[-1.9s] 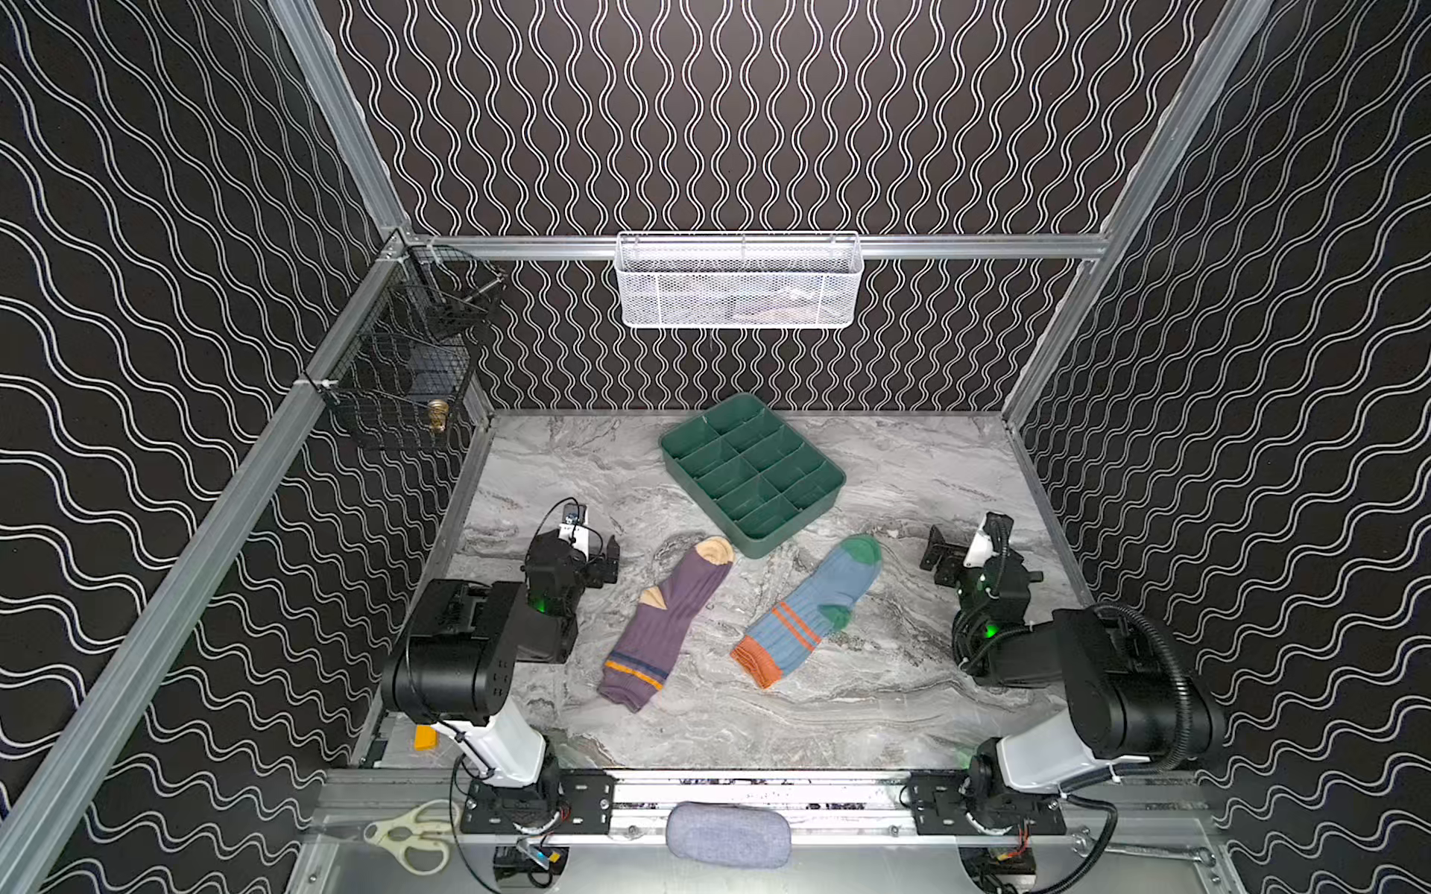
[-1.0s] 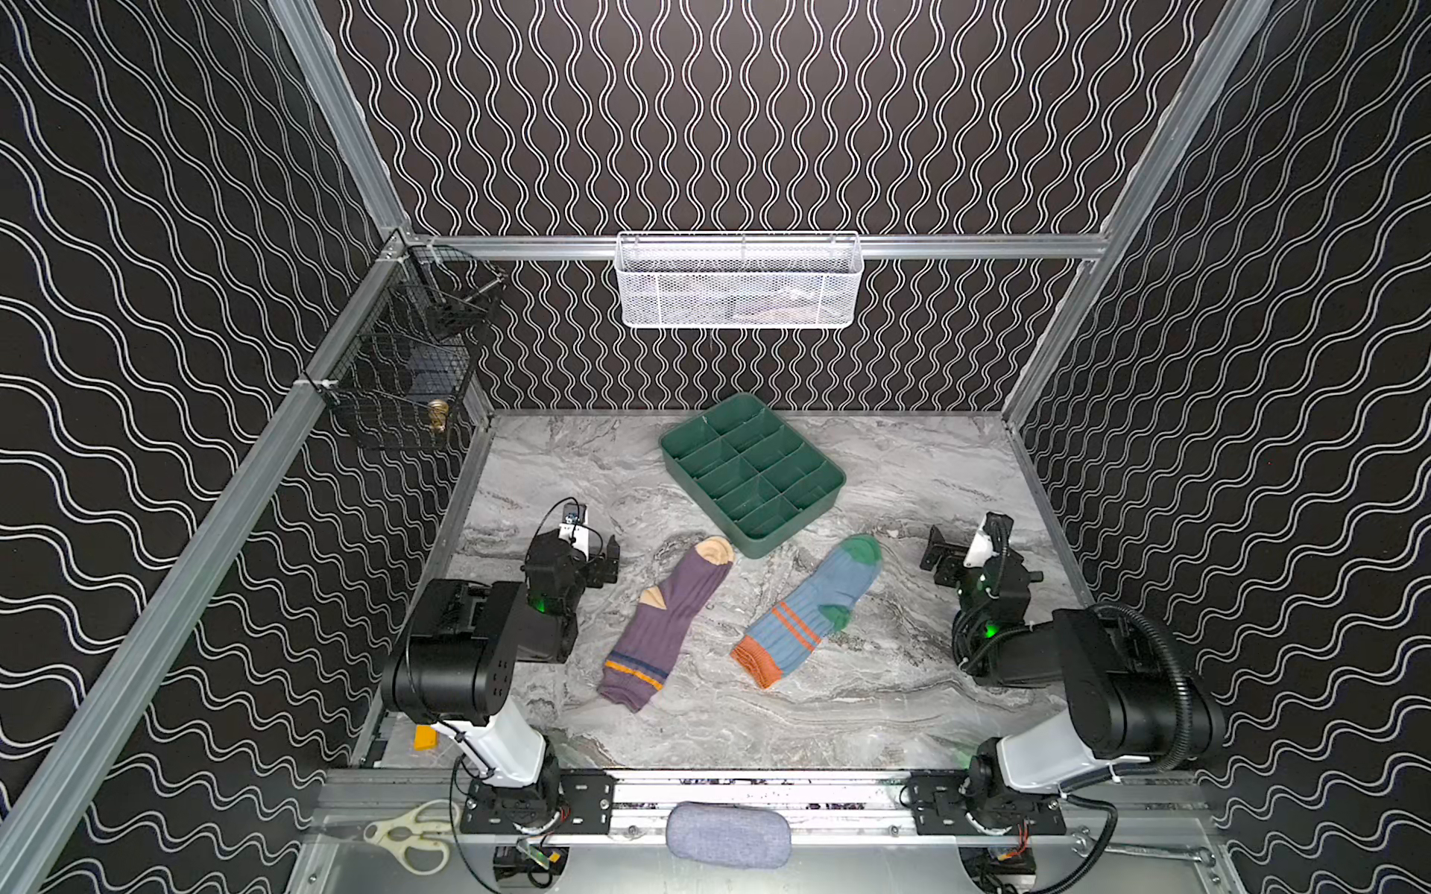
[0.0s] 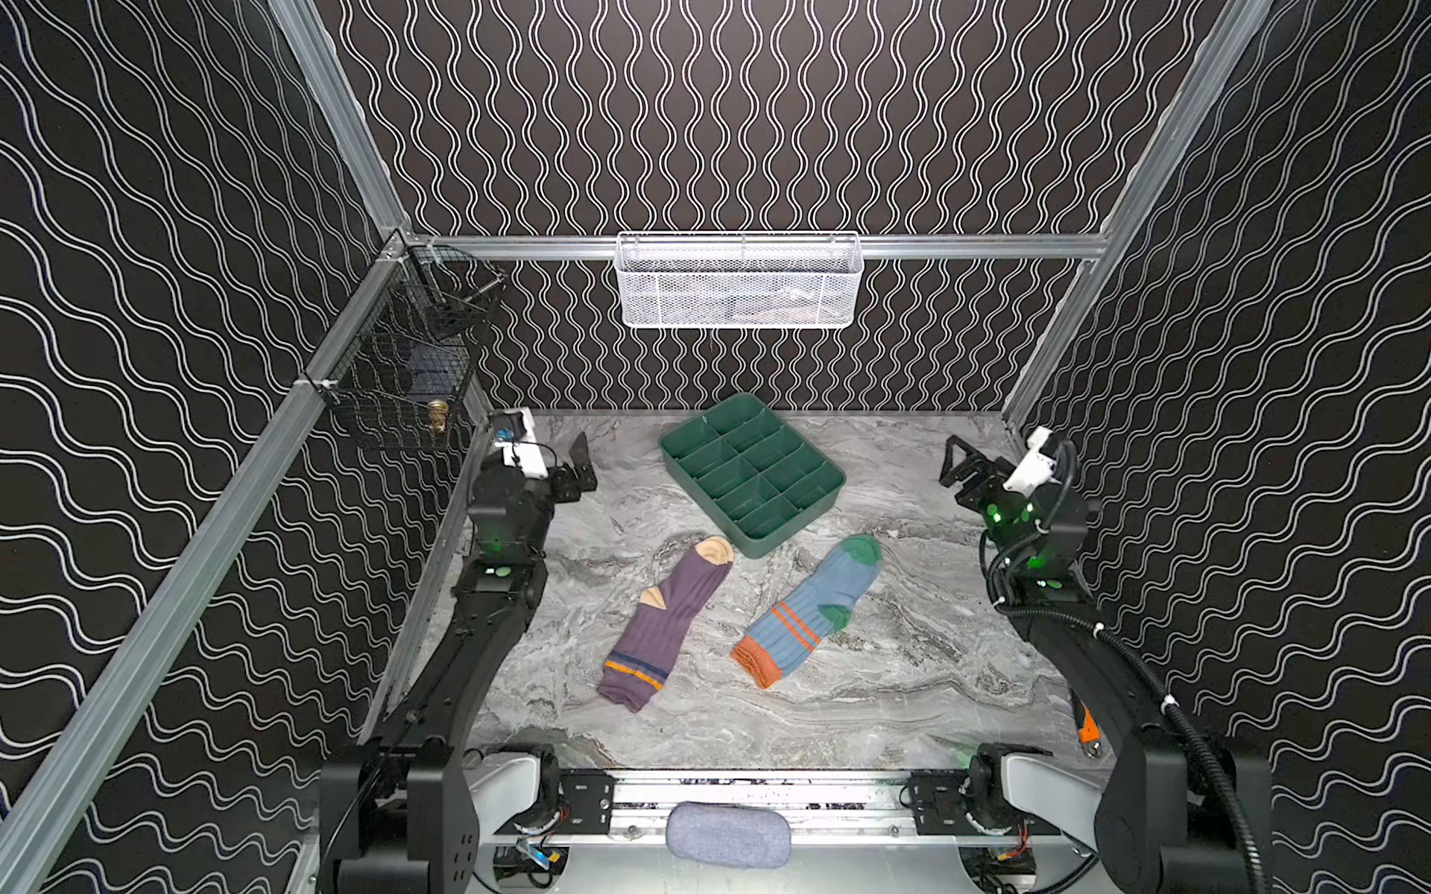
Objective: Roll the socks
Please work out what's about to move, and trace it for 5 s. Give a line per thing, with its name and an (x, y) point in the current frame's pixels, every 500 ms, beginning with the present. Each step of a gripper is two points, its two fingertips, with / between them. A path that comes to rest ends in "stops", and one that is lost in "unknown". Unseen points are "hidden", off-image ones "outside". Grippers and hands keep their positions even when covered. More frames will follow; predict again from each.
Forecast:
robot's left gripper: (523, 443)/(582, 437) (696, 493)/(740, 529) (675, 531)/(718, 575) (648, 523)/(698, 567) (660, 527)/(710, 569) (663, 533)/(712, 572) (643, 546)/(697, 577) (641, 557)/(696, 589) (606, 552)/(668, 572) (649, 562)/(699, 598) (711, 613)/(726, 675)
robot's right gripper: (953, 439)/(998, 457) (851, 511)/(892, 525) (752, 611)/(793, 595) (736, 679)/(769, 645) (797, 568)/(848, 572) (803, 549)/(850, 558) (777, 558)/(817, 559) (768, 551)/(805, 536) (743, 677)/(778, 656) (761, 706)/(798, 687) (813, 610)/(852, 609)

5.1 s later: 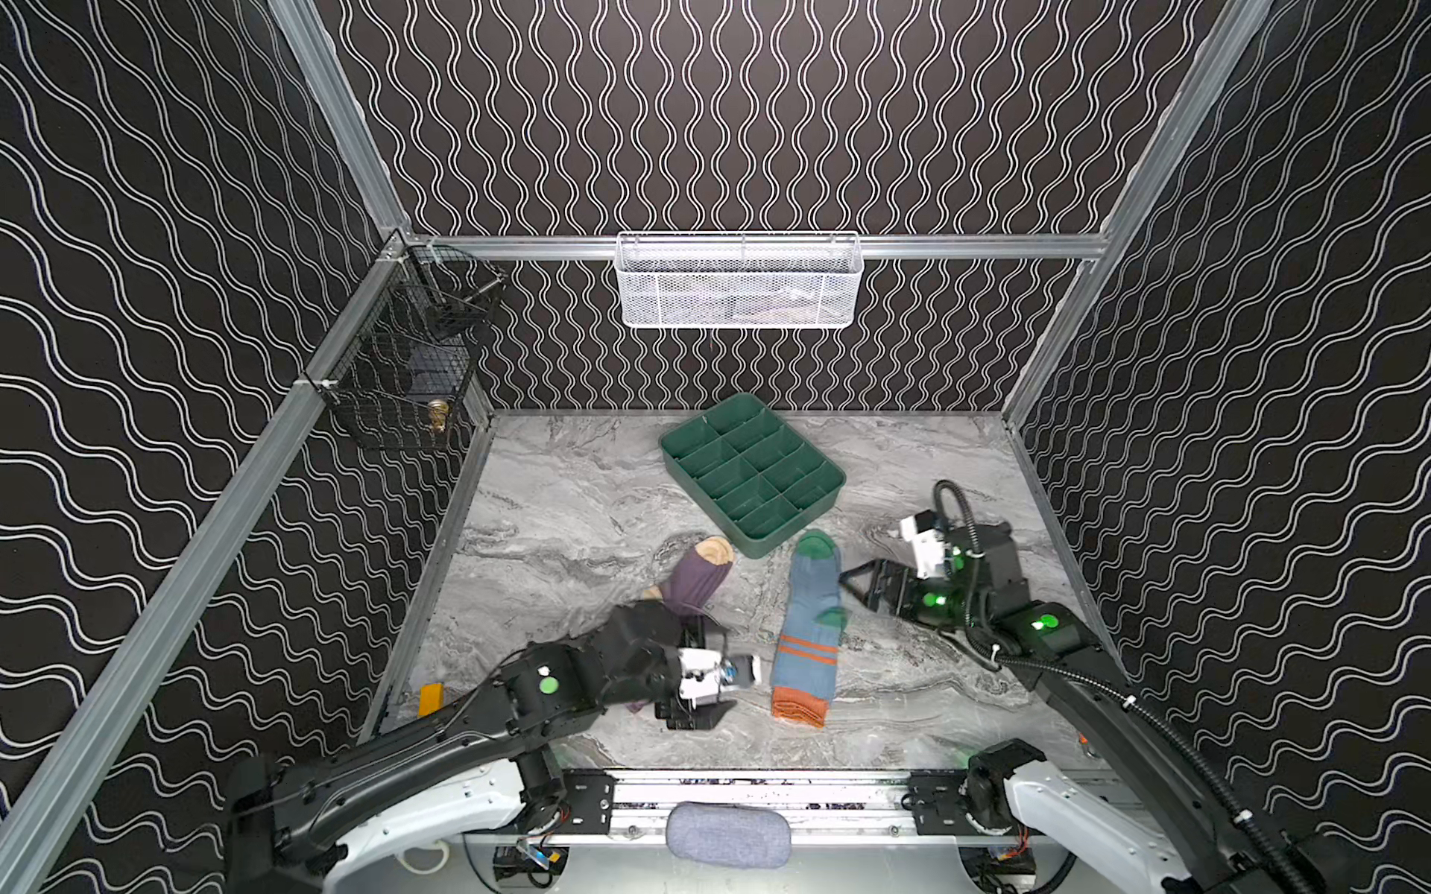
robot's left gripper: (728, 634)/(734, 698) (775, 692)/(766, 742) (789, 702)/(786, 738) (795, 712)/(795, 716) (796, 707)/(796, 707) (797, 695)/(797, 696) (798, 690)/(798, 690) (801, 692)/(801, 693) (800, 692)/(801, 693) (794, 677)/(801, 690) (703, 559)/(727, 589)
robot's right gripper: (838, 582)/(876, 591) (883, 559)/(907, 590) (886, 557)/(909, 585) (889, 554)/(913, 579) (933, 533)/(981, 538) (914, 631)/(956, 579) (895, 681)/(912, 624) (838, 722)/(829, 667) (814, 698)/(811, 673) (809, 687)/(809, 686) (808, 703)/(808, 702)

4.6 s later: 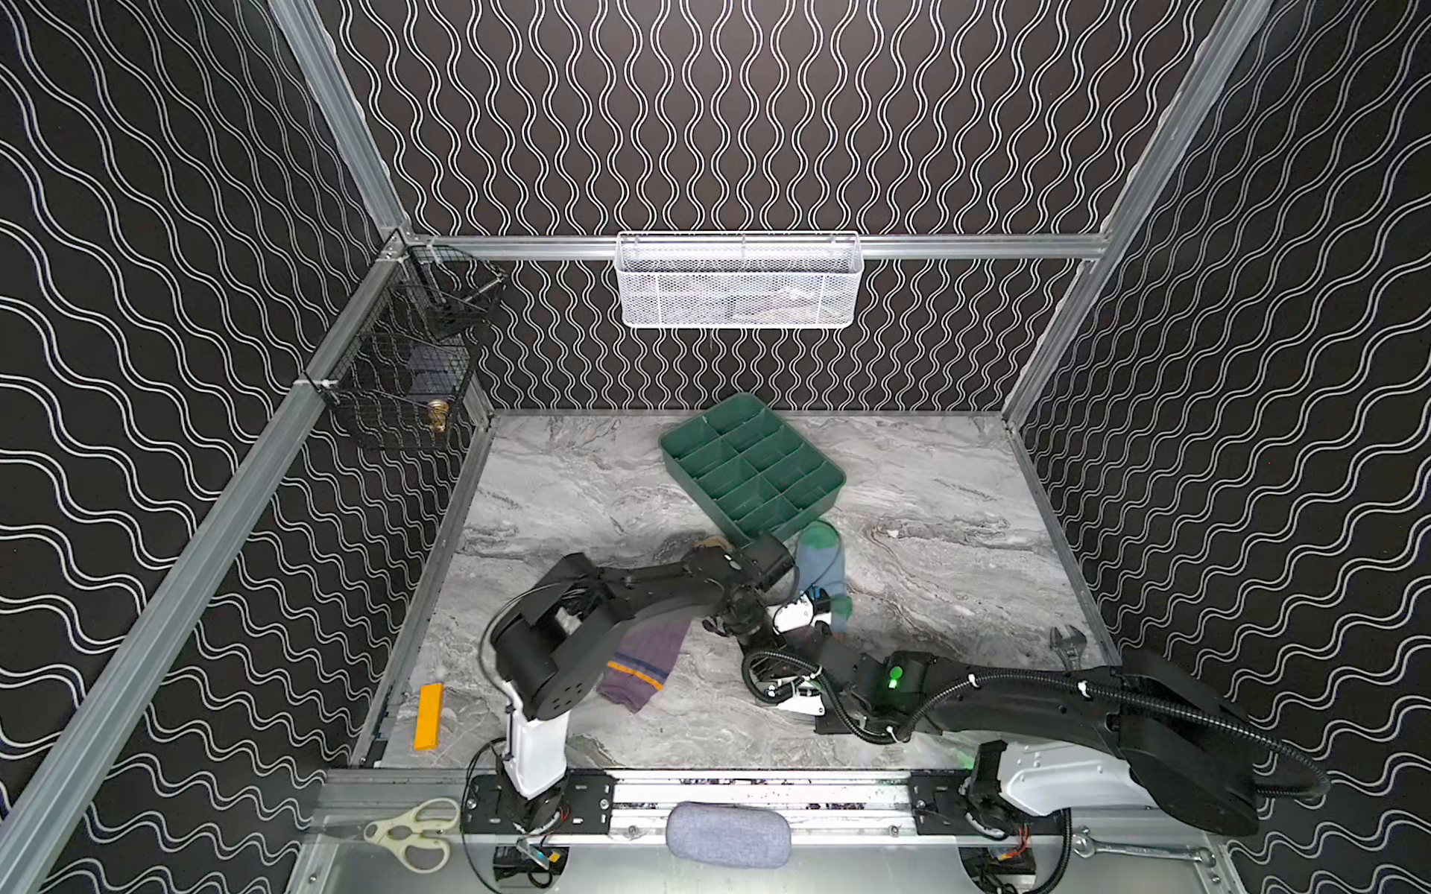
robot's left gripper: (785, 660)/(796, 682) (670, 529)/(698, 559) (677, 528)/(694, 575) (777, 665)/(759, 700) (791, 680)/(779, 713) (781, 661)/(778, 691) (791, 669)/(790, 685) (789, 675)/(789, 676) (777, 674)/(777, 676) (786, 665)/(786, 666) (791, 664)/(792, 665)
robot's right gripper: (806, 689)/(806, 687) (804, 703)/(804, 702) (808, 696)/(808, 694) (806, 686)/(806, 685) (802, 684)/(802, 683) (801, 684)/(802, 683) (802, 681)/(802, 680) (803, 671)/(803, 670) (818, 638)/(837, 598) (929, 514)/(986, 495) (864, 663)/(876, 613)

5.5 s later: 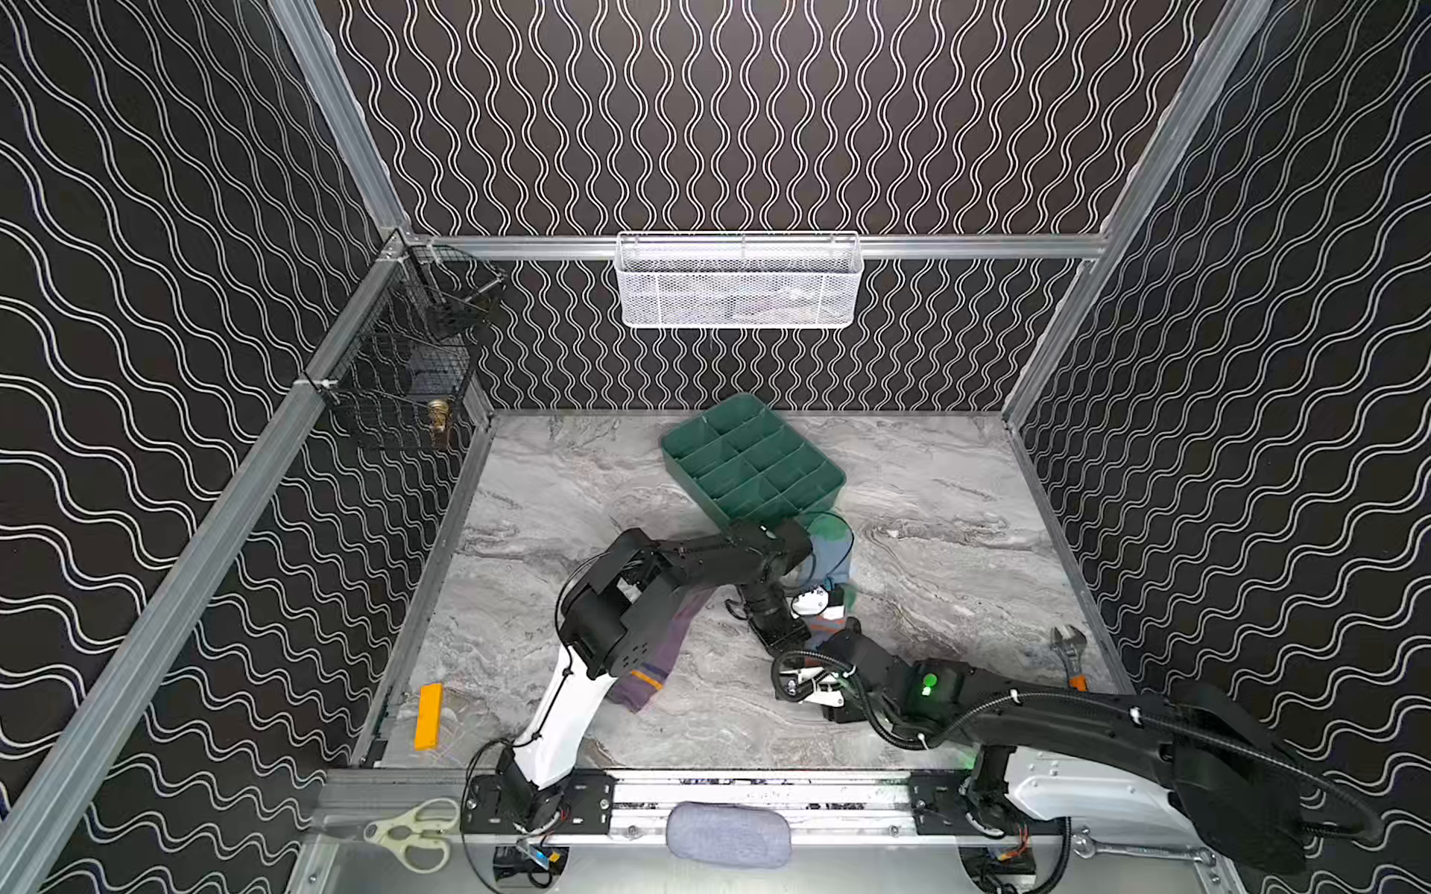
blue sock with orange cuff: (823, 595) (823, 595) (821, 606) (818, 618) stops
robot's left gripper: (796, 670)/(797, 671) (796, 668)/(798, 671) (765, 623)/(779, 643) (651, 496)/(689, 530) (763, 626)/(752, 673) (787, 654)/(773, 689) (778, 662)/(761, 696) (783, 675)/(767, 710) (790, 680)/(787, 692) (792, 692)/(792, 694) (796, 706)/(796, 708)
robot's right gripper: (821, 686)/(819, 648) (819, 670)/(818, 665) (813, 688)/(813, 686) (815, 704)/(815, 702) (808, 693)/(808, 691) (800, 684)/(801, 682) (802, 696)/(802, 695) (803, 694)/(804, 693) (803, 694)/(803, 693) (811, 688)/(819, 660) (893, 531)/(952, 512)

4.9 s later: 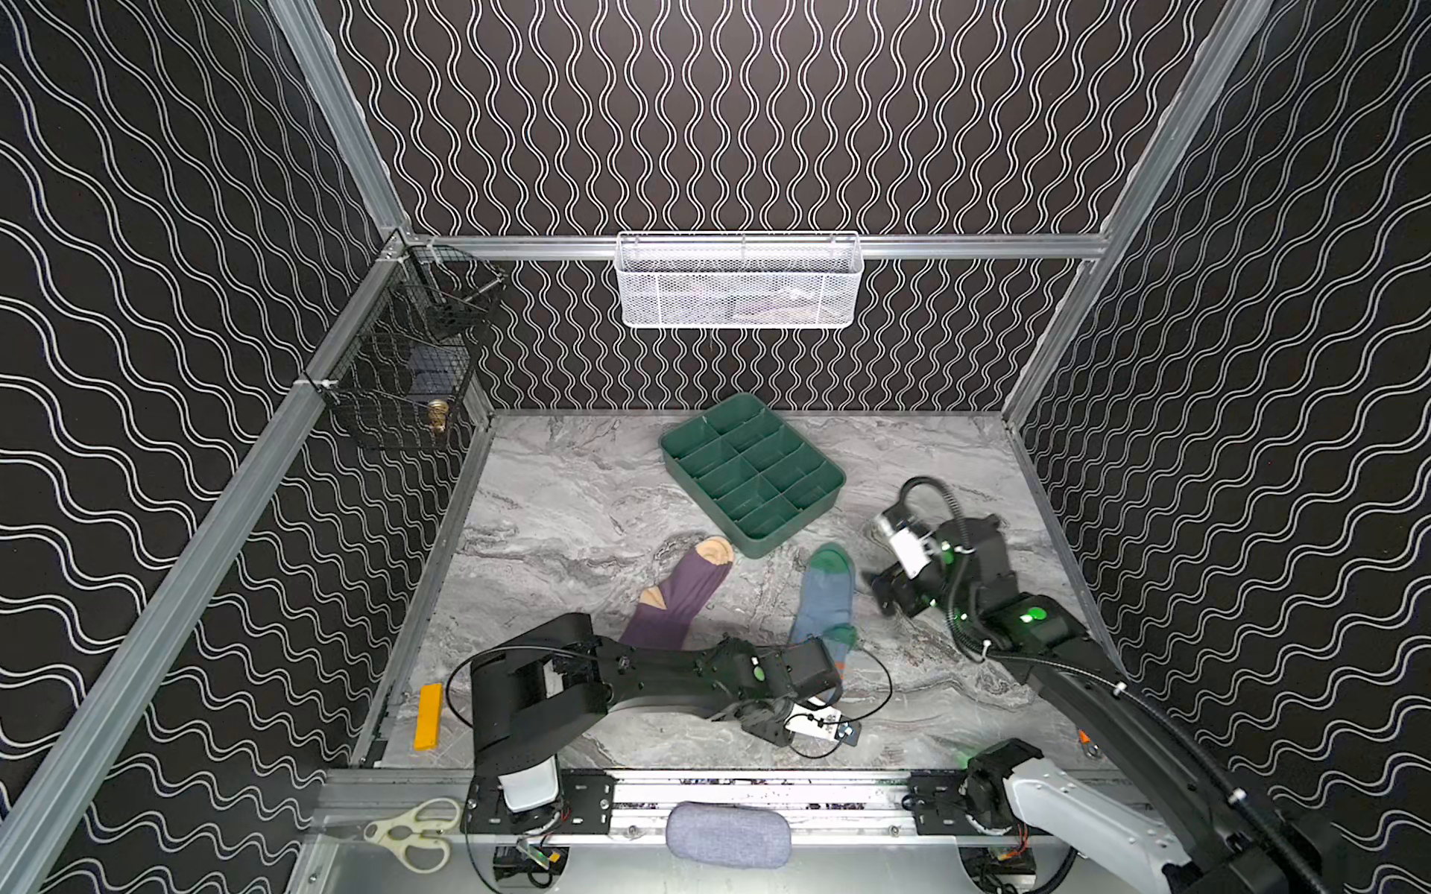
blue sock with orange cuff: (825, 626) (831, 626) (832, 626) (832, 626) (830, 626) (827, 628) (823, 639) (816, 650) (818, 650) (787, 648) (755, 645)
robot's left gripper: (792, 705)/(792, 707) (809, 701)/(808, 703) (809, 699)/(810, 703) (811, 703)/(813, 706) (810, 700)/(812, 703) (810, 700)/(814, 704) (787, 641)/(797, 660) (784, 587)/(799, 609) (823, 605)/(837, 626) (746, 590)/(764, 608) (710, 578)/(740, 603)
robot's right gripper: (861, 577)/(906, 543) (953, 524)/(1019, 510) (904, 669)/(920, 621) (877, 696)/(876, 649) (847, 715)/(842, 677) (829, 700)/(828, 691) (818, 723)/(817, 720) (811, 738)/(811, 734) (811, 737)/(811, 734) (780, 726)/(780, 723) (767, 732)/(767, 729)

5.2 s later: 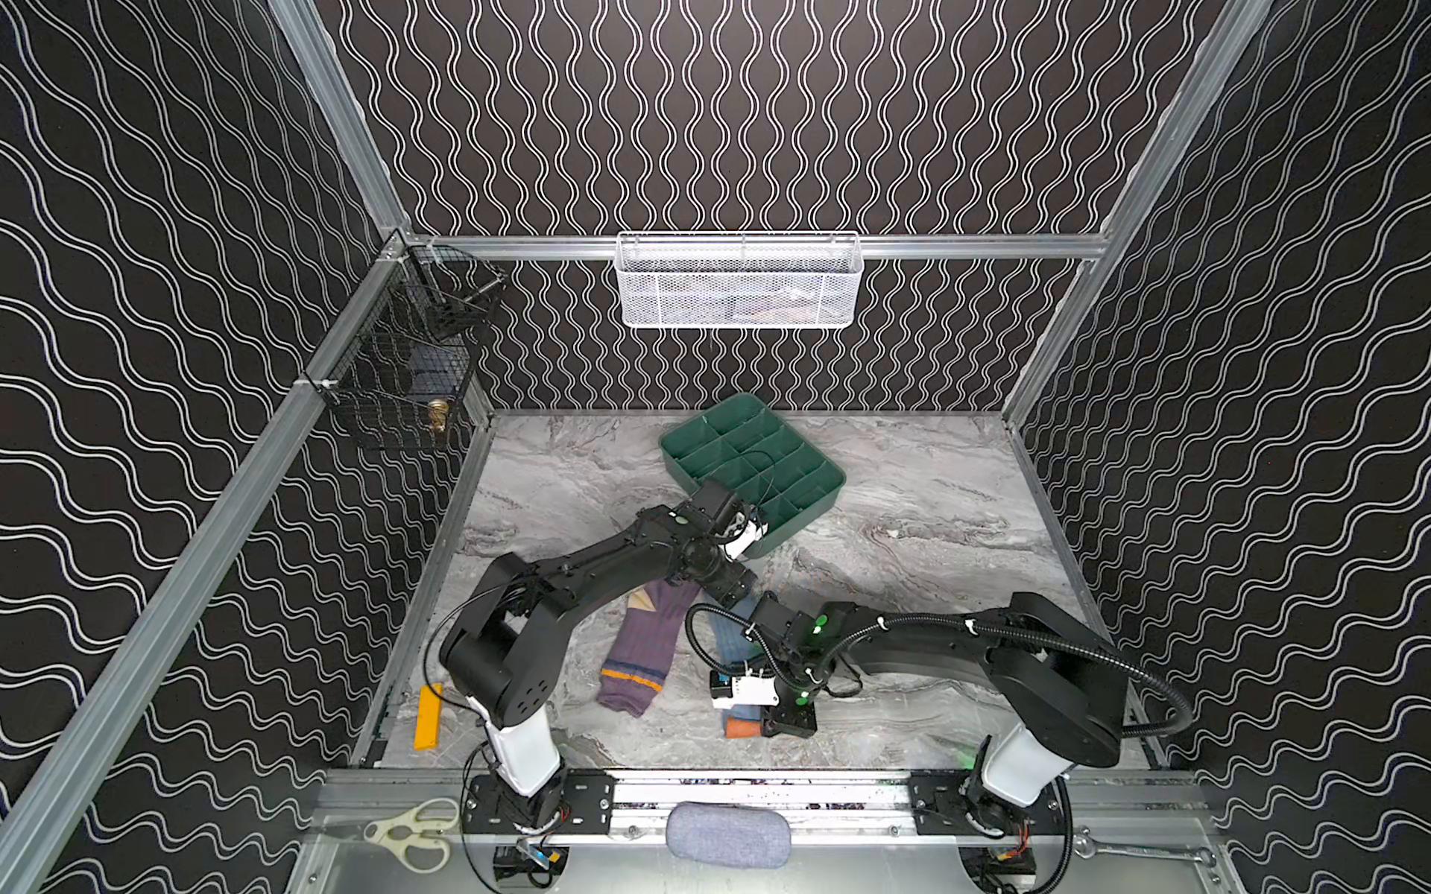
robot's left gripper: (716, 564)/(746, 591) (656, 508)/(700, 553) (733, 635)/(738, 699) (757, 670)/(753, 722) (752, 668)/(749, 720) (739, 681)/(736, 724) (737, 699)/(734, 730) (751, 706)/(751, 713) (755, 702)/(755, 705) (751, 692)/(751, 695) (751, 692)/(752, 694)
robot's right gripper: (765, 732)/(765, 729) (765, 725)/(765, 723) (762, 727)/(762, 725) (761, 720)/(761, 718) (763, 718)/(763, 717) (762, 713)/(762, 711) (762, 713)/(762, 711) (762, 713)/(762, 711) (781, 687)/(784, 666) (848, 582)/(871, 558) (807, 710)/(806, 674)

